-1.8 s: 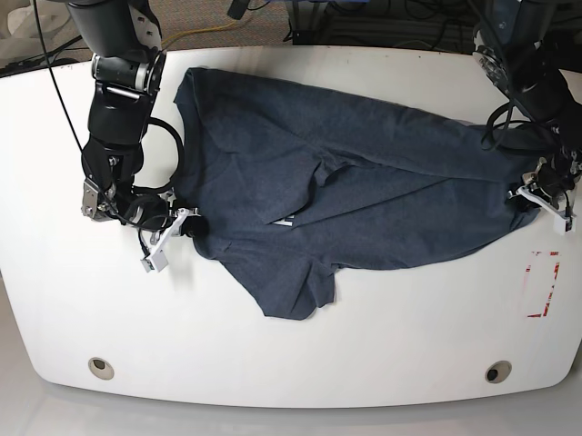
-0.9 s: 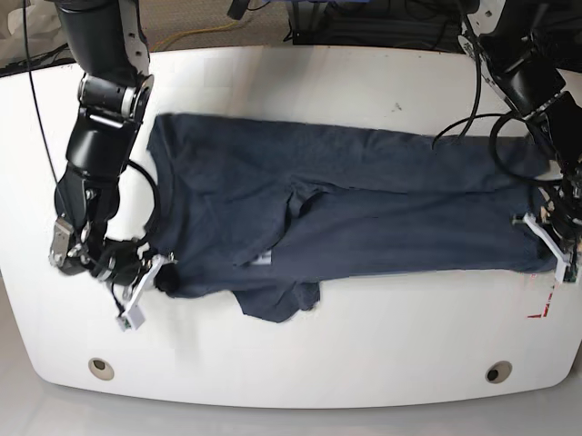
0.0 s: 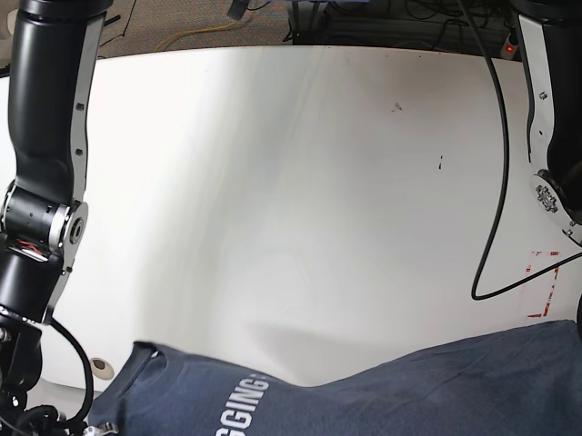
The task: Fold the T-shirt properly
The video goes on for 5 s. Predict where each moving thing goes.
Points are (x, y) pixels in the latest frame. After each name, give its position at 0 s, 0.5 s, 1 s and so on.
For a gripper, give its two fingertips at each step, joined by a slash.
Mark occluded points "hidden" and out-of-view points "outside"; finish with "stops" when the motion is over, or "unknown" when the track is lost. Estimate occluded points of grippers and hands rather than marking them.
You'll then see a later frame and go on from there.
dark blue T-shirt: (364, 400) (361, 338) (340, 264) (330, 217) (334, 199) (338, 190) stops
robot's left gripper: outside outside (557, 271)/(555, 271) (541, 177)/(539, 176) (540, 149)/(538, 148) (550, 135)/(522, 122) (571, 167)/(540, 156) (541, 159)/(513, 144) (535, 153)/(511, 140) (533, 152)/(509, 140) (527, 154)/(503, 142)
robot's right gripper: outside (74, 433)/(73, 434) (116, 291)/(115, 291) (123, 198)/(122, 199) (142, 140)/(141, 141) (154, 124)/(129, 134) (175, 137)/(149, 147) (218, 172)/(192, 182) (237, 174)/(214, 182) (242, 194)/(218, 201) (266, 190)/(242, 200)

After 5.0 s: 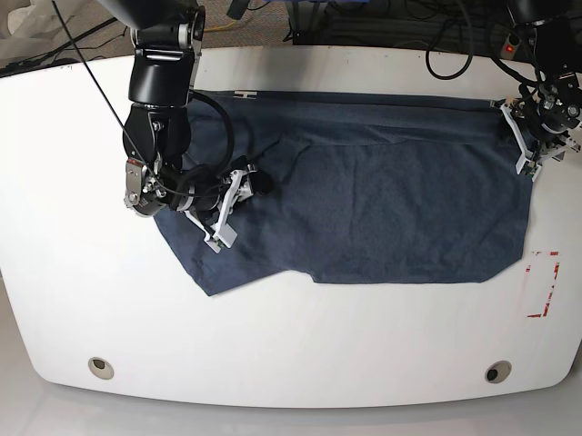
dark blue T-shirt: (338, 188) (338, 188) (338, 188) (338, 188) (337, 189) (336, 189) (336, 189) (336, 189) (338, 188) (335, 180) (329, 167)
robot's left gripper: (527, 154)/(503, 142) (527, 154)/(503, 142) (527, 154)/(503, 142) (527, 154)/(503, 142) (527, 151)/(503, 138) (536, 169)/(511, 157) (556, 143)/(526, 132) (550, 129)/(519, 118) (540, 127)/(511, 119) (527, 125)/(519, 122) (529, 105)/(521, 101)
robot's right gripper: (266, 190)/(242, 200) (256, 191)/(244, 196) (247, 191)/(246, 191) (244, 219)/(243, 219) (248, 241)/(235, 248) (195, 214)/(158, 230) (135, 128)/(97, 137) (153, 109)/(117, 114) (159, 118)/(124, 123) (154, 125)/(153, 125) (130, 99)/(128, 100)

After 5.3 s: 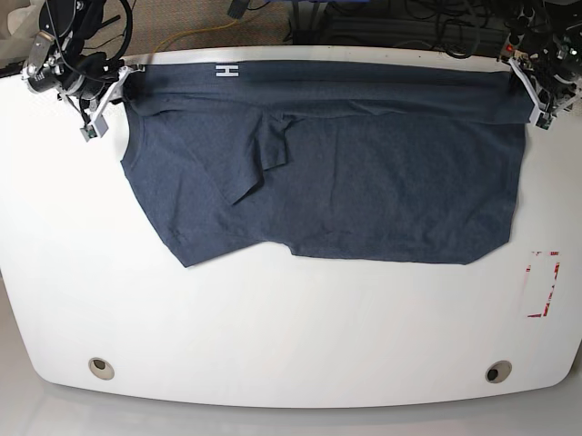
robot's left gripper: (538, 106)/(514, 96) (549, 139)/(521, 126) (558, 185)/(529, 173) (551, 229)/(523, 220) (548, 236)/(520, 233) (554, 238)/(523, 246) (526, 244)/(496, 253) (498, 255)/(479, 258) (489, 264)/(488, 264) (498, 284)/(498, 284) (508, 259)/(507, 259)
robot's right gripper: (132, 97)/(121, 100) (137, 133)/(103, 143) (133, 204)/(101, 208) (168, 263)/(138, 267) (190, 260)/(163, 261) (192, 255)/(188, 255) (191, 254)/(188, 255) (191, 254)/(188, 254) (188, 259)/(188, 259) (168, 285)/(167, 285) (148, 262)/(147, 263)

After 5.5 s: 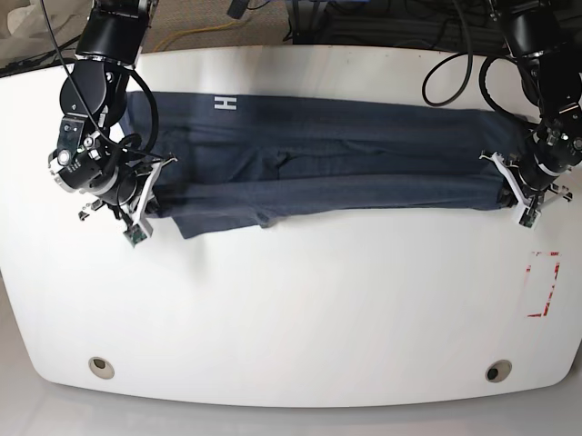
dark blue T-shirt: (324, 158) (323, 148) (323, 146) (323, 146) (323, 146) (323, 146) (323, 144) (322, 143) (322, 142) (324, 144) (325, 145)
robot's left gripper: (504, 209)/(503, 208) (510, 175)/(506, 173) (530, 194)/(497, 176) (518, 178)/(485, 161) (518, 173)/(486, 157) (517, 172)/(485, 156) (518, 173)/(486, 157) (518, 174)/(486, 158) (541, 187)/(509, 180) (550, 160)/(517, 160) (527, 158)/(496, 159)
robot's right gripper: (154, 207)/(153, 208) (156, 160)/(146, 164) (161, 174)/(129, 187) (187, 204)/(158, 210) (204, 215)/(188, 217) (180, 220)/(180, 220) (181, 169)/(181, 170) (162, 147)/(137, 153) (200, 141)/(169, 150) (213, 136)/(185, 145) (214, 136)/(185, 145)

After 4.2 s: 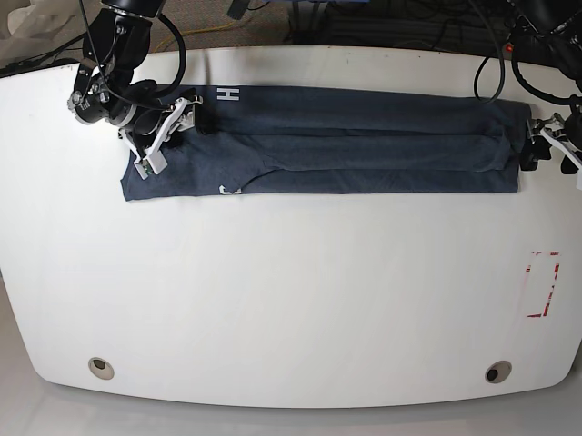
dark blue T-shirt: (322, 142) (326, 145) (324, 145) (319, 149) (292, 153) (272, 154) stops
robot's left gripper: (562, 179)/(526, 175) (541, 153)/(510, 155) (511, 160)/(490, 160) (493, 165)/(487, 164) (411, 177)/(405, 172) (343, 180)/(338, 174) (328, 187)/(305, 165) (347, 222)/(319, 202) (396, 200)/(371, 180) (329, 165)/(314, 144) (289, 208)/(272, 185)
robot's right gripper: (210, 133)/(181, 141) (213, 136)/(185, 145) (214, 136)/(185, 145) (214, 136)/(185, 145) (214, 136)/(186, 145) (214, 137)/(186, 146) (214, 137)/(186, 146) (214, 137)/(186, 146) (215, 146)/(187, 156) stops

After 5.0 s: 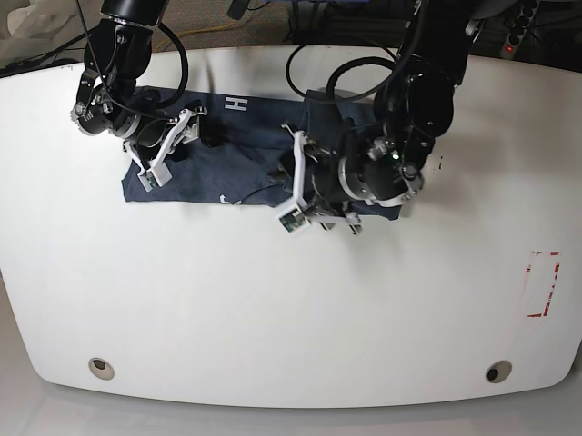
robot's left gripper: (289, 208)/(272, 185) (328, 206)/(301, 171) (311, 195)/(288, 160) (295, 191)/(291, 186) (276, 211)/(272, 206) (303, 224)/(281, 197) (300, 198)/(294, 190) (294, 202)/(292, 200) (284, 228)/(282, 226) (313, 260)/(297, 239) (341, 203)/(330, 181)

